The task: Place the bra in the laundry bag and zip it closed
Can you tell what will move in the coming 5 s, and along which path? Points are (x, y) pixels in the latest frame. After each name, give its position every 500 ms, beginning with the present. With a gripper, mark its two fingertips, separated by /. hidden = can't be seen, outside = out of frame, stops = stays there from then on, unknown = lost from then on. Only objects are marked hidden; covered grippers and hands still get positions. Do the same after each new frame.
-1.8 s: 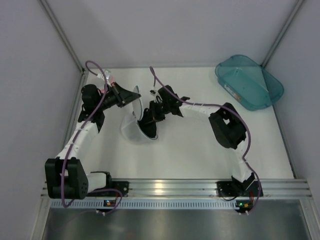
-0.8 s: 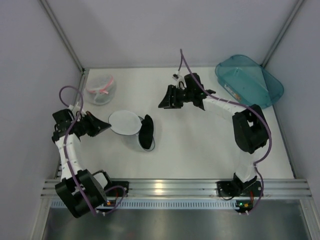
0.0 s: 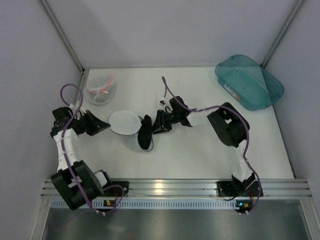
white mesh laundry bag with blue trim: (132, 130) (132, 131) (132, 131) (132, 131) (138, 129) (145, 127) (145, 127) (144, 129) stops
black bra: (145, 133) (145, 135) (146, 136) (145, 135) (151, 130) (158, 125) stops
robot's left gripper: (110, 125)/(110, 125) (110, 125)/(110, 125) (110, 125)/(110, 125) (110, 125)/(110, 125) (107, 122)/(107, 122) (105, 112)/(111, 112) (147, 115)/(149, 115) (162, 127)/(163, 127) (158, 131)/(159, 131) stops
robot's right gripper: (150, 132)/(153, 133) (156, 134)/(159, 135) (153, 143)/(155, 143) (149, 141)/(150, 141) (159, 129)/(159, 129) (167, 131)/(168, 131) (168, 132)/(169, 132) (169, 131)/(169, 131) (168, 129)/(169, 128) (169, 122)/(172, 122) (168, 122)/(169, 122)

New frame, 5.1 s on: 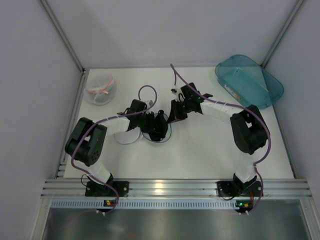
white mesh laundry bag with blue trim: (142, 130) (143, 128) (143, 127) (147, 127) (155, 126) (157, 128) (157, 128) (160, 123) (169, 129) (166, 130) (164, 130)
black bra: (158, 127) (157, 127) (157, 128) (159, 128) (166, 128) (167, 132) (167, 132) (167, 133) (169, 145) (163, 140) (160, 136)
robot's left gripper: (159, 132)/(160, 132) (159, 131)/(161, 131) (157, 120)/(160, 120) (165, 127)/(168, 127) (140, 108)/(152, 112) (129, 143)/(136, 133) (135, 138)/(139, 128) (140, 113)/(140, 113) (156, 112)/(156, 112) (155, 107)/(155, 107) (162, 108)/(162, 108)
robot's right gripper: (168, 122)/(168, 122) (168, 115)/(168, 115) (168, 117)/(168, 117) (170, 120)/(170, 120) (182, 123)/(182, 123) (183, 129)/(183, 129) (182, 128)/(182, 128) (178, 129)/(182, 131) (187, 98)/(194, 101) (187, 110)/(191, 99) (179, 113)/(180, 107)

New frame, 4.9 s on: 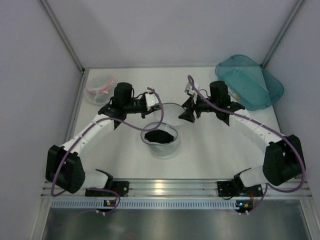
white mesh laundry bag with blue trim: (163, 130) (166, 127) (167, 127) (167, 129) (163, 130) (164, 129) (167, 129) (168, 130) (168, 131) (169, 131) (171, 129)
black bra: (159, 137) (163, 131) (166, 126) (165, 128) (162, 131) (162, 130) hidden hidden hidden hidden (174, 138)
robot's left gripper: (161, 108)/(161, 108) (151, 94)/(159, 109) (146, 101)/(158, 102) (155, 119)/(164, 108) (162, 118)/(168, 109) (164, 117)/(164, 117) (165, 124)/(165, 124) (164, 130)/(164, 130) (164, 129)/(164, 129) (164, 129)/(164, 129) (165, 121)/(165, 121)
robot's right gripper: (178, 116)/(181, 107) (181, 106)/(181, 106) (181, 110)/(181, 110) (179, 114)/(179, 114) (172, 116)/(172, 115) (170, 126)/(178, 109) (184, 116)/(194, 104) (183, 121)/(187, 121) (181, 119)/(184, 121) (179, 120)/(181, 124) (178, 117)/(177, 120)

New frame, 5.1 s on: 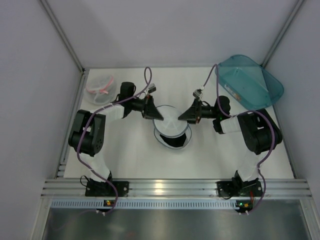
white mesh laundry bag with blue trim: (172, 128) (172, 130) (173, 131) (177, 130) (179, 129) (178, 129) (177, 129) (175, 130) (175, 131) stops
black bra: (174, 138) (175, 139) (177, 140) (179, 138) (180, 137) (179, 137) (176, 138) (172, 139) (171, 139) hidden hidden
robot's left gripper: (163, 118)/(163, 118) (161, 125)/(161, 125) (154, 118)/(155, 113) (150, 132)/(155, 128) (164, 133)/(169, 125) (169, 121)/(169, 121) (171, 124)/(171, 124) (169, 120)/(169, 118) (156, 106)/(158, 101) (149, 97)/(155, 105) (177, 143)/(173, 150)
robot's right gripper: (178, 118)/(178, 120) (178, 121)/(178, 122) (181, 120)/(181, 120) (186, 117)/(186, 117) (186, 117)/(186, 118) (187, 117)/(187, 119) (187, 123)/(189, 126) (184, 131)/(184, 131) (182, 129)/(183, 129) stops

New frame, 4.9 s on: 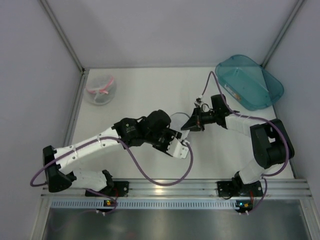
white mesh laundry bag with blue trim: (175, 133) (174, 134) (173, 134) (172, 136) (172, 136) (171, 136) stops
robot's left gripper: (174, 137)/(171, 146) (194, 154)/(187, 159) (194, 151)/(187, 156) (190, 148)/(183, 153) (187, 147)/(182, 151) (185, 147)/(185, 147) (186, 151)/(186, 151) (185, 157)/(185, 157) (188, 148)/(181, 152) (189, 144)/(182, 148) (190, 144)/(183, 149)
robot's right gripper: (181, 129)/(181, 130) (180, 131)/(180, 132) (179, 131)/(179, 132) (178, 134)/(178, 134) (178, 135)/(178, 135) (178, 135)/(178, 135) (177, 135)/(177, 135) (176, 129)/(176, 130) (176, 135)/(176, 136) stops

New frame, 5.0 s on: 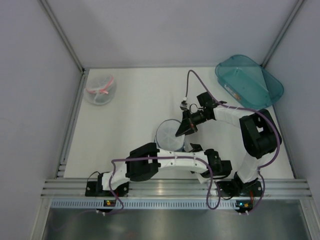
white mesh laundry bag with blue trim: (170, 138) (169, 138) (169, 139) (170, 139) (170, 135) (174, 120) (176, 110) (175, 114) (174, 118) stops
robot's left gripper: (190, 144)/(183, 149) (192, 145)/(184, 149) (191, 145)/(183, 149) (187, 146)/(186, 146) (190, 146)/(184, 150) (180, 140)/(176, 149) (149, 109)/(159, 121) (164, 130)/(172, 134) (166, 122)/(172, 123) stops
robot's right gripper: (176, 136)/(176, 136) (175, 136)/(175, 136) (175, 138)/(176, 138) (176, 138)/(176, 138) (174, 134)/(175, 134) (177, 121)/(177, 121) (180, 105)/(180, 105) (178, 111)/(178, 111) (174, 112)/(174, 112) stops

